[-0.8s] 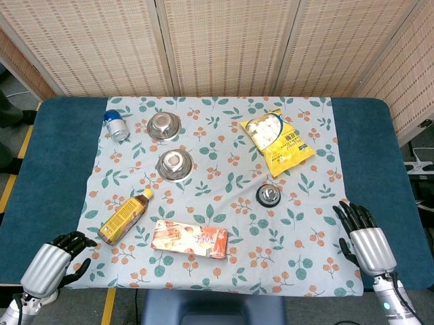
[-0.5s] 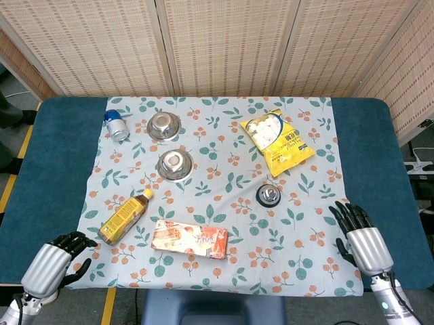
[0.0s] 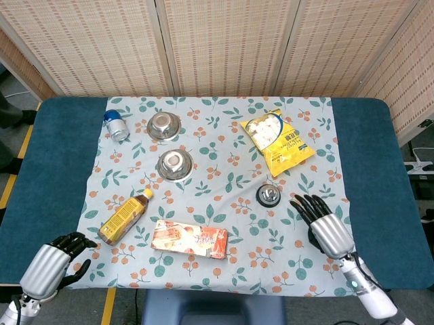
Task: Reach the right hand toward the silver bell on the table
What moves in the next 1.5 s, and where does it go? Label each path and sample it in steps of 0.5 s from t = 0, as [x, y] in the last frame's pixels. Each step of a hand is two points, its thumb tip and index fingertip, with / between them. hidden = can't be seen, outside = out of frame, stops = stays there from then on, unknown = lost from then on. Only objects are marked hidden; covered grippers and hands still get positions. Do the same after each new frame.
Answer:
right hand: [310, 229]/[290, 201] [280, 205]/[262, 181] [270, 198]/[253, 176] [261, 192]/[247, 173]

